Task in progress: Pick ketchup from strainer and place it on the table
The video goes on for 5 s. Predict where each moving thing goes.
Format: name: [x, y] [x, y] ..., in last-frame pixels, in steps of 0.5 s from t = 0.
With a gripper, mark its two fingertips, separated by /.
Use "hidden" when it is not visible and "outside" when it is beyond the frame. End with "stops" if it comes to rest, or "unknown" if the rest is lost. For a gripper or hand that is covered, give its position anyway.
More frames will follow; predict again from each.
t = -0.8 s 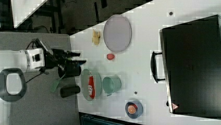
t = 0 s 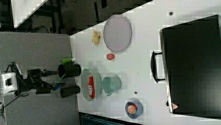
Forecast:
red ketchup bottle: [91, 86] [91, 86] [91, 86] [91, 86] [91, 86] [91, 85] [91, 84] [78, 84] [70, 80] [71, 69] [84, 66]
black robot gripper: [66, 84]/[59, 73] [64, 88]/[58, 84] [65, 91]/[60, 91] [77, 91]/[73, 91] [90, 91]/[86, 91] [94, 89]/[91, 89] [93, 86]/[90, 86] [81, 88]/[77, 88] [73, 85]/[69, 85] [75, 74]/[70, 74] [88, 72]/[83, 70]

